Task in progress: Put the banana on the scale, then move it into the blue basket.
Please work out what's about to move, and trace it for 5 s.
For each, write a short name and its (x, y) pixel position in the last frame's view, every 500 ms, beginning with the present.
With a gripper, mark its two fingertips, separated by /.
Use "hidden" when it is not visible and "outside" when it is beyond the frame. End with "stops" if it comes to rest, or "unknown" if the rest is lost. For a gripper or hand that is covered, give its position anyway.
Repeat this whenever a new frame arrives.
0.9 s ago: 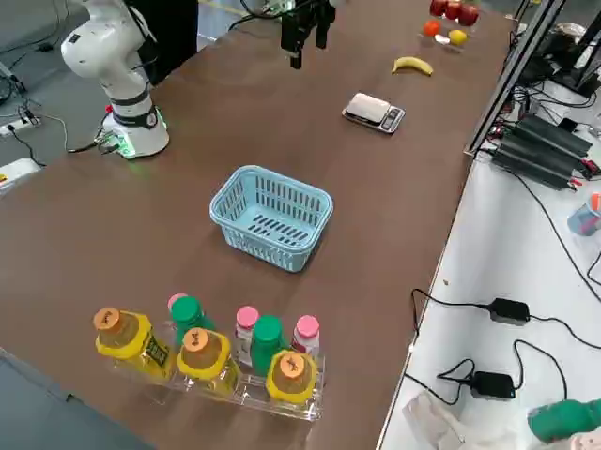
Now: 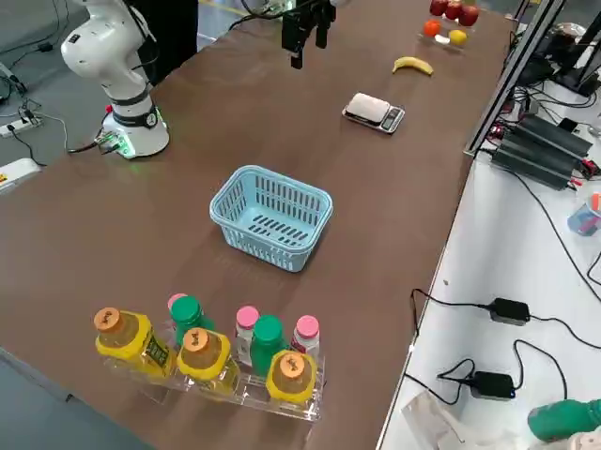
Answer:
yellow banana: (412, 65) (412, 65) (412, 65) (412, 65) (417, 60) (422, 55) (407, 67) (379, 92) (373, 98) stops
left gripper: (297, 67)/(321, 48) (297, 68)/(321, 48) (297, 68)/(321, 48) (297, 68)/(321, 49) (297, 70)/(321, 50) (297, 71)/(321, 50) (298, 73)/(323, 52) (301, 75)/(325, 55) (307, 79)/(329, 58) (313, 82)/(334, 61) (349, 93)/(360, 74)
right gripper: outside outside outside (413, 67)/(413, 60) (416, 62)/(417, 55) (419, 57)/(420, 51) (402, 70)/(404, 63) (373, 94)/(376, 87) (377, 86)/(377, 77) (390, 69)/(385, 59) (398, 59)/(391, 48)

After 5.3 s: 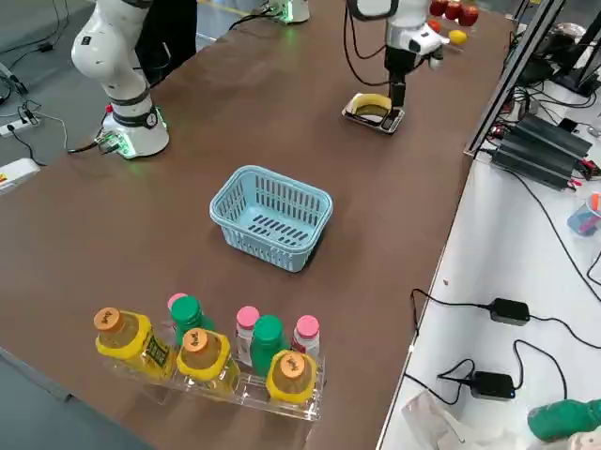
yellow banana: (375, 102) (375, 102) (375, 102) (375, 102) (375, 102) (372, 100) (375, 104) (378, 108) (336, 133) (282, 164) (264, 188)
left gripper: (397, 107)/(396, 92) (391, 105)/(389, 92) (385, 102)/(382, 92) (382, 102)/(379, 93) (379, 103)/(377, 96) (379, 101)/(377, 95) (382, 105)/(382, 98) (385, 109)/(386, 101) (345, 136)/(347, 126) (293, 169)/(297, 158) (280, 177)/(285, 165)

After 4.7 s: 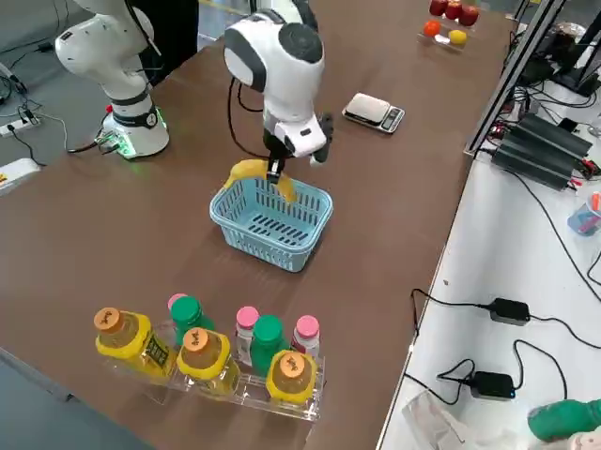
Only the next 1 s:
yellow banana: (261, 176) (267, 196) (272, 216)
left gripper: (272, 182)/(277, 171) (285, 174)/(290, 162) (297, 166)/(303, 153)

